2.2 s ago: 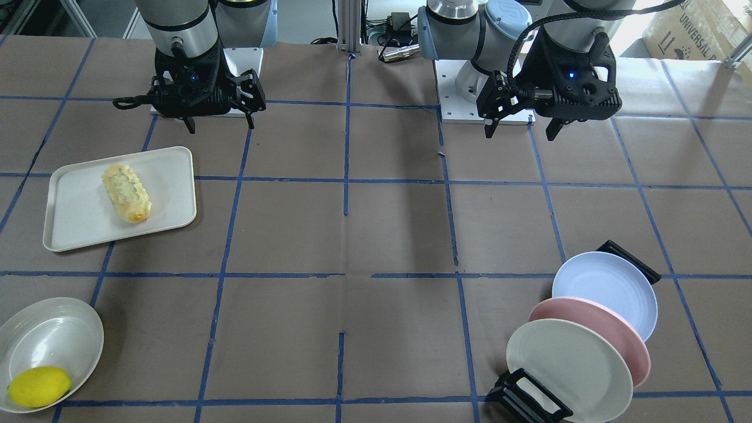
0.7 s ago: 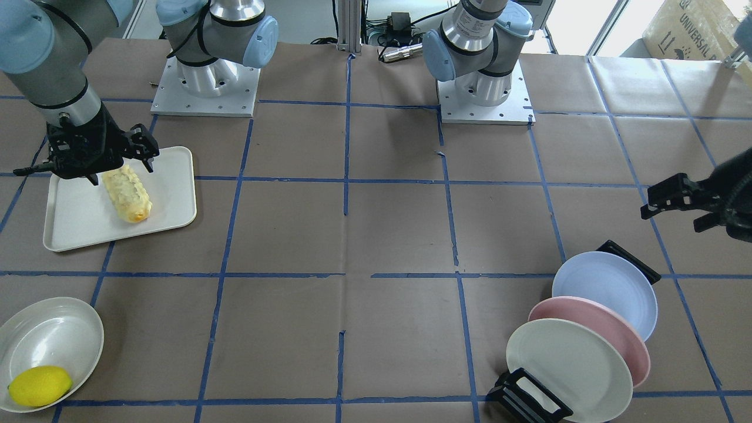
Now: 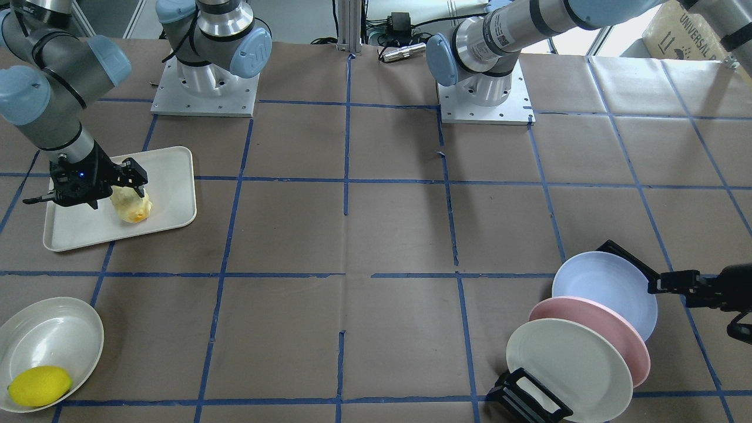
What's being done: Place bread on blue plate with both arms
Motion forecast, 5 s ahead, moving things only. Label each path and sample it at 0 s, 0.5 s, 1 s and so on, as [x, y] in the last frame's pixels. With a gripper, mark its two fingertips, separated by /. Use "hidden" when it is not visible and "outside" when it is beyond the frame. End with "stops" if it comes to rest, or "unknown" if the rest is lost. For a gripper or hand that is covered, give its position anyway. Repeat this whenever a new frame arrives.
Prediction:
yellow bread loaf: [127, 194] [124, 197] [125, 182] [139, 165] [191, 146] [211, 137] [210, 136] [210, 136] [211, 137] [213, 137] [217, 140]
blue plate: [605, 297] [605, 297] [607, 299] [610, 297] [617, 285] [617, 252] [546, 233] [453, 223] [394, 229] [367, 248] [341, 266]
robot's left gripper: [686, 301]/[650, 288] [657, 310]/[629, 300] [641, 310]/[636, 308] [653, 312]/[651, 312] [660, 304]/[658, 303] [668, 264]/[666, 264] [615, 214]/[613, 214] [507, 213]/[504, 213] [430, 247]/[427, 246] [392, 265]/[389, 264] [387, 275]/[383, 273]
robot's right gripper: [141, 195]/[97, 206] [135, 198]/[113, 202] [119, 185]/[114, 186] [143, 157]/[138, 158] [204, 134]/[199, 134] [214, 128]/[209, 128] [212, 128]/[206, 127] [213, 127]/[207, 127] [214, 127]/[206, 127] [216, 128]/[209, 127] [219, 133]/[212, 133]

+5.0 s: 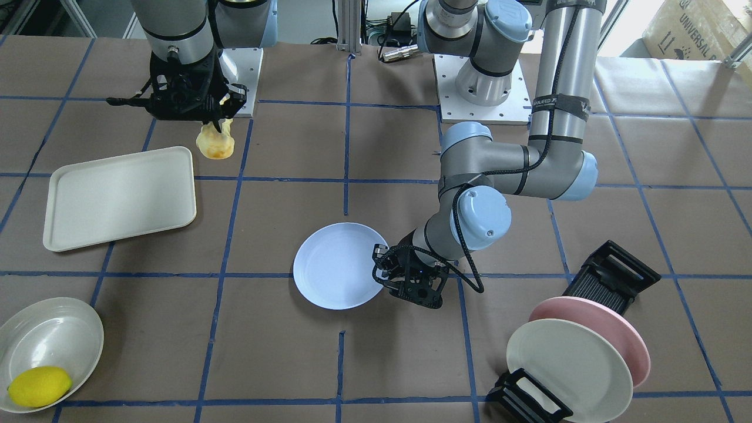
yellow bread loaf: [215, 137] [258, 189] [301, 241] [322, 269] [323, 274] [323, 280] stops
robot's left gripper: [387, 274]/[383, 273] [422, 273]/[394, 267] [502, 233]/[454, 226] [541, 185]/[486, 177] [545, 152]/[489, 146] [554, 151]/[499, 153] [557, 153]/[502, 155] [559, 154]/[504, 156] [556, 144]/[500, 146] stops
robot's right gripper: [219, 131]/[211, 131] [243, 189]/[236, 189] [293, 232]/[287, 234] [336, 276]/[327, 278] [351, 283]/[315, 290] [337, 259]/[284, 267] [250, 172]/[184, 177] [241, 132]/[179, 136] [244, 126]/[189, 128] [238, 143]/[178, 145] [233, 149]/[171, 151]

